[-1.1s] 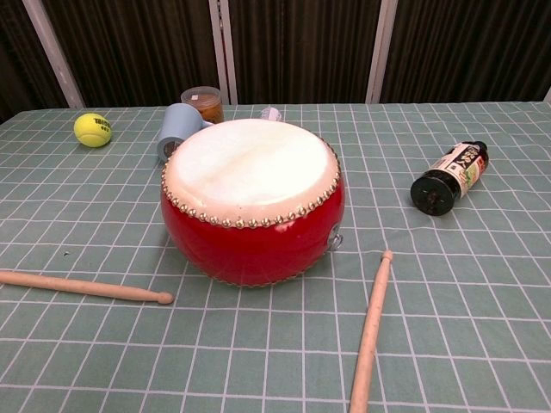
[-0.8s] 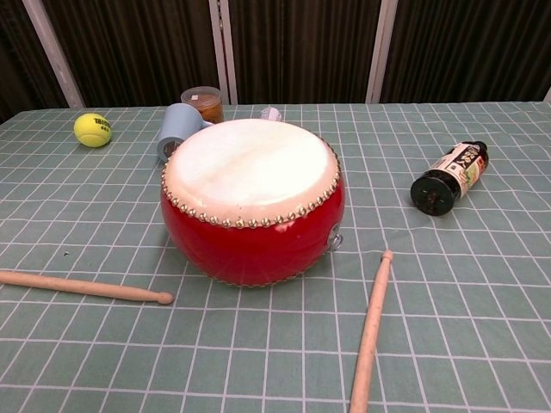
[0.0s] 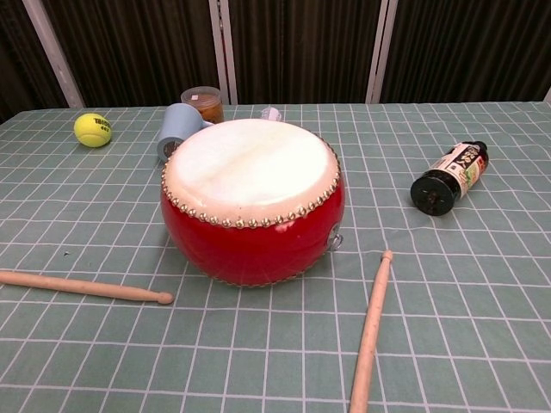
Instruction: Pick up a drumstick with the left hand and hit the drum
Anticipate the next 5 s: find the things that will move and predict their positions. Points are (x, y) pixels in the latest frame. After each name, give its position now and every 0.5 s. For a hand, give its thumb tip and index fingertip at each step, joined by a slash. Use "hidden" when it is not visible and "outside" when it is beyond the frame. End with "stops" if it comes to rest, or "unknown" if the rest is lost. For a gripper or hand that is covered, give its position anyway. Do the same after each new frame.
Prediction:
wooden drumstick: (83, 286) (83, 286) (83, 286) (83, 286) (84, 289) (95, 219) (117, 73) (185, 122) (164, 108) (188, 36) (142, 134)
left five-fingered robot hand: outside (3, 249)/(15, 213) (43, 281)/(53, 254) (59, 299)/(69, 276) (66, 293)/(71, 281) (72, 226)/(77, 211) (94, 95)/(92, 69) (164, 132)/(166, 114) (154, 130)/(157, 111) (177, 54)/(179, 30) (122, 148)/(126, 126)

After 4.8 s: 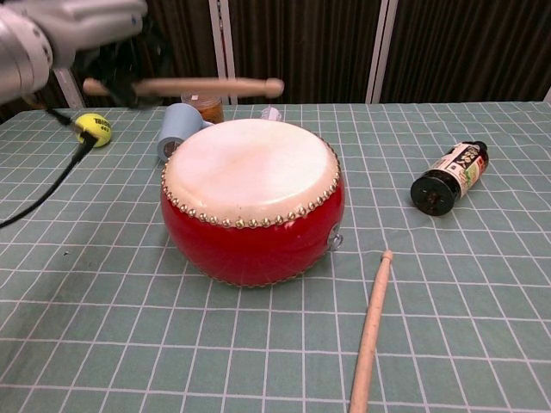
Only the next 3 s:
wooden drumstick: (183, 87) (81, 206) (103, 125) (53, 229) (92, 313) (83, 349) (83, 349)
left five-fingered robot hand: (161, 102)/(165, 76) (64, 218)/(67, 202) (81, 145)/(83, 121) (53, 250)/(69, 217) (34, 276)/(81, 209) (14, 239)/(64, 139) outside

